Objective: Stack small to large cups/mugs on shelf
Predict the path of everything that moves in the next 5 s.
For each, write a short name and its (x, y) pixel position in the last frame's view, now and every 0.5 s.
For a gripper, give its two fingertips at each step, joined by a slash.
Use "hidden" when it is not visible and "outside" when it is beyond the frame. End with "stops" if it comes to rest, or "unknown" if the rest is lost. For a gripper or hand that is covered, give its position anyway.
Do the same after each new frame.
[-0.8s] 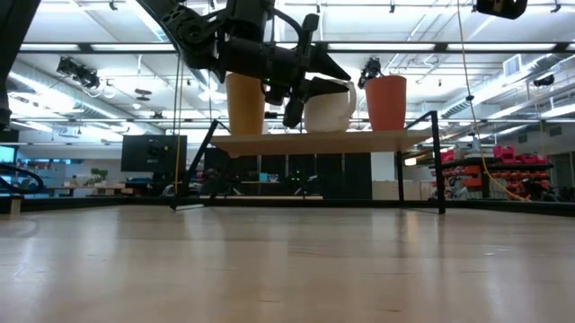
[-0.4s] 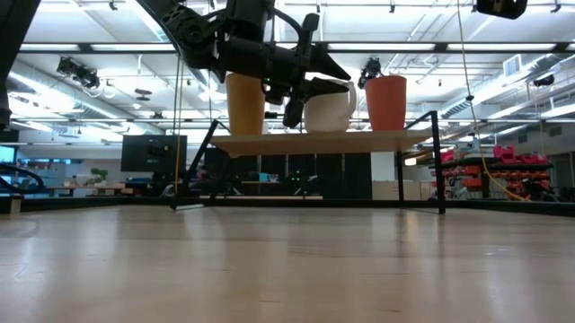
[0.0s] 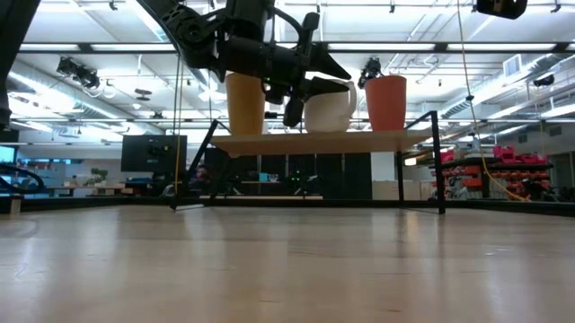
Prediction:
robot's left gripper: (348, 87)/(350, 76) (344, 87)/(346, 77) (341, 78)/(343, 68) (331, 26)/(334, 14) outside outside outside outside outside outside outside
robot's right gripper: outside outside outside outside outside outside (500, 18)/(496, 29) outside outside outside outside

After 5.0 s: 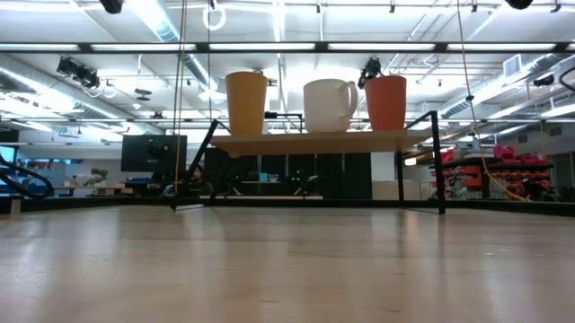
robot's left gripper: outside outside outside outside outside (126, 21)/(117, 9) (127, 57)/(119, 47) (127, 61)/(119, 52) stops
robot's right gripper: outside outside outside outside outside outside (573, 20)/(549, 34) stops

